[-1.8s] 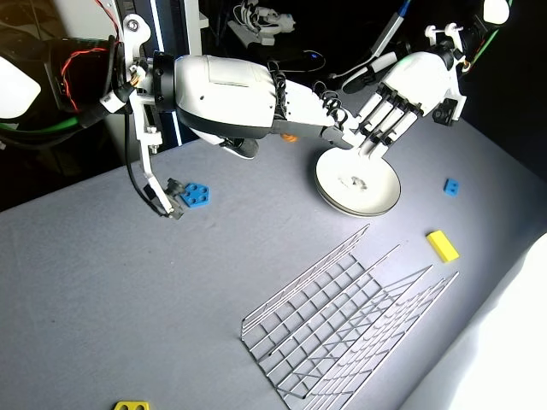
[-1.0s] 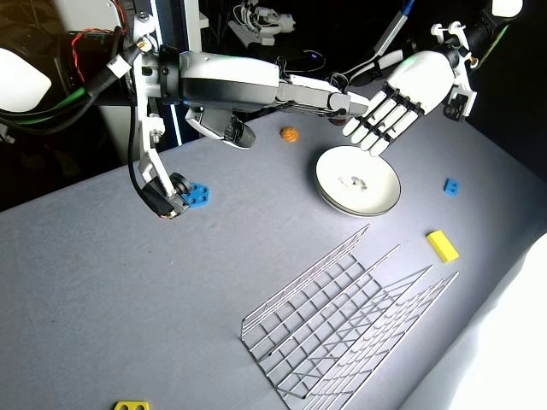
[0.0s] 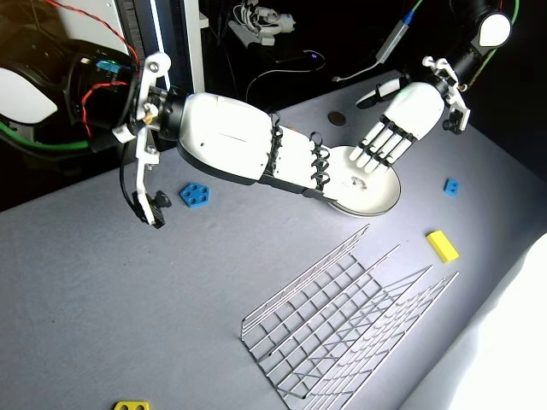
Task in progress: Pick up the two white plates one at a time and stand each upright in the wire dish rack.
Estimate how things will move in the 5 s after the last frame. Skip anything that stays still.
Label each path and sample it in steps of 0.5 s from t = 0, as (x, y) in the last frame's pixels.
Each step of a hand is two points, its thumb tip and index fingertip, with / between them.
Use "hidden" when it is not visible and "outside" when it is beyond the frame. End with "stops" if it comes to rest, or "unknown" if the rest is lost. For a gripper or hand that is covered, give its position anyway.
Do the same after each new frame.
white plate: (358, 180) (358, 180) (358, 180) (350, 181) (340, 182) (340, 182) (340, 183) (341, 183) (340, 182) (342, 178) (347, 174)
left robot hand: (255, 164)/(344, 160) (257, 163)/(350, 156) (262, 162)/(355, 154) (272, 165)/(356, 157) (282, 175)/(356, 163) (290, 188)/(360, 168) (297, 202)/(364, 173) (306, 203)/(371, 176) (309, 204)/(362, 180) (316, 192)/(353, 176) (324, 180)/(355, 168)
right robot hand: (358, 104)/(351, 158) (360, 108)/(354, 161) (360, 110)/(355, 164) (349, 114)/(348, 163) (332, 119)/(338, 162) (331, 119)/(337, 161) (330, 120)/(337, 161) (330, 120)/(337, 161) (330, 120)/(337, 161) (339, 117)/(347, 162) (351, 110)/(362, 161)

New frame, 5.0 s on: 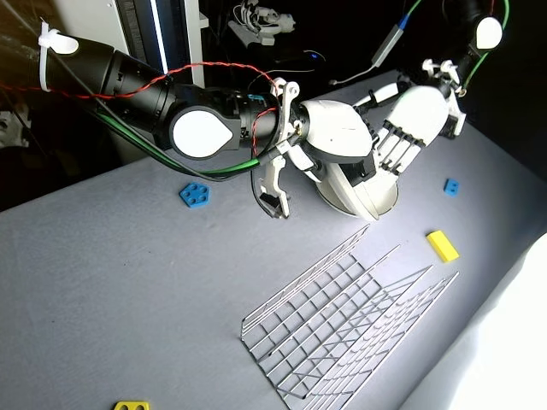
white plate: (348, 174) (352, 168) (356, 151) (373, 140) (393, 163) (397, 179) (403, 197) (412, 223) (406, 249) (385, 283) (365, 308)
left robot hand: (325, 180)/(356, 168) (335, 164)/(362, 156) (342, 147)/(370, 140) (359, 135)/(388, 126) (377, 152)/(409, 143) (382, 163)/(415, 157) (389, 177)/(421, 176) (397, 200)/(429, 207) (392, 220)/(421, 236) (381, 244)/(407, 269) (361, 272)/(385, 301)
right robot hand: (351, 109)/(363, 161) (371, 99)/(385, 162) (389, 86)/(396, 156) (405, 81)/(409, 157) (402, 85)/(408, 159) (391, 94)/(402, 161) (377, 102)/(391, 164) (361, 111)/(373, 170) (361, 116)/(370, 174) stops

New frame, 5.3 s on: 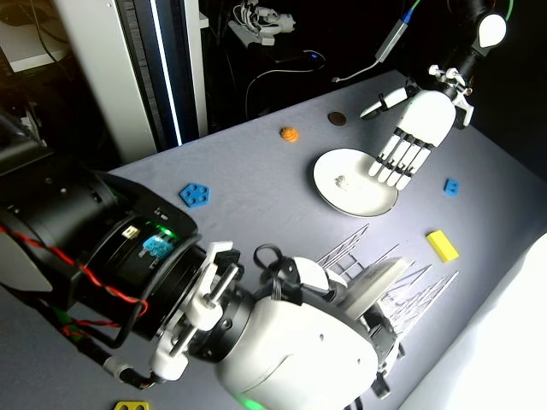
white plate: (353, 322) (349, 326) (344, 329) (357, 335) stops
white plate: (356, 182) (356, 182) (356, 182) (356, 182) (356, 182) (361, 182) (366, 183) stops
left robot hand: (349, 290)/(371, 319) (346, 294)/(368, 323) (342, 296)/(365, 326) (371, 279)/(439, 366) (381, 254)/(460, 380) (351, 236)/(443, 301) (317, 217)/(422, 212) (306, 204)/(409, 167) (317, 196)/(402, 166) (324, 192)/(397, 167) (327, 193)/(396, 169)

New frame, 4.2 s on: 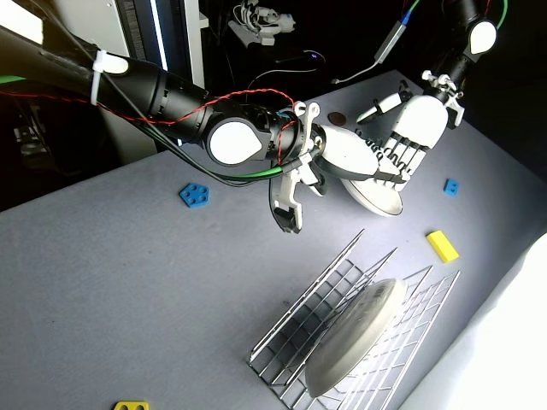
white plate: (369, 183) (369, 183) (369, 183) (369, 183) (369, 183) (369, 183) (370, 182) (367, 179) (361, 173) (368, 161) (374, 148)
left robot hand: (323, 192)/(398, 166) (326, 193)/(396, 168) (329, 193)/(395, 170) (335, 194)/(400, 172) (341, 195)/(407, 173) (342, 196)/(404, 173) (344, 195)/(390, 175) (343, 192)/(377, 175) (341, 182)/(371, 168) (350, 163)/(379, 154) (359, 144)/(388, 140)
right robot hand: (357, 120)/(373, 173) (357, 120)/(373, 173) (357, 120)/(373, 173) (357, 120)/(373, 173) (357, 120)/(373, 173) (357, 120)/(373, 173) (357, 120)/(373, 173) (362, 120)/(379, 175) (370, 120)/(389, 179) stops

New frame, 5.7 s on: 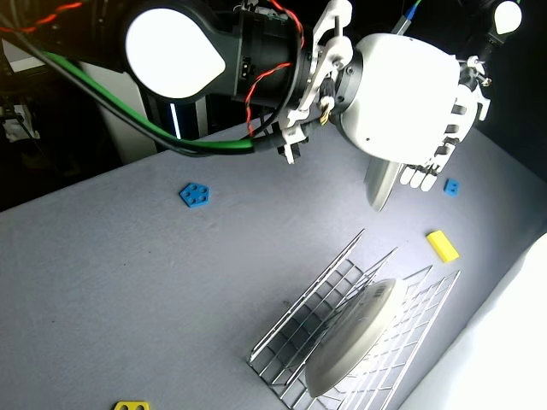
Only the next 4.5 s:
white plate: (390, 143) (390, 166) (382, 192) (371, 222) (365, 241) (368, 252) (372, 254) (372, 257) (360, 259) (359, 259)
left robot hand: (374, 133)/(407, 131) (376, 151)/(411, 152) (370, 174)/(405, 179) (361, 200)/(395, 211) (357, 218)/(388, 232) (363, 228)/(394, 243) (367, 229)/(401, 245) (369, 221)/(424, 248) (368, 190)/(484, 241) (363, 184)/(532, 202)
right robot hand: (372, 119)/(392, 177) (370, 119)/(389, 178) (369, 119)/(387, 179) (368, 119)/(385, 179) (368, 119)/(385, 179) (368, 120)/(385, 179) (368, 120)/(385, 179) (368, 120)/(385, 179) (367, 118)/(383, 178) (363, 114)/(377, 174)

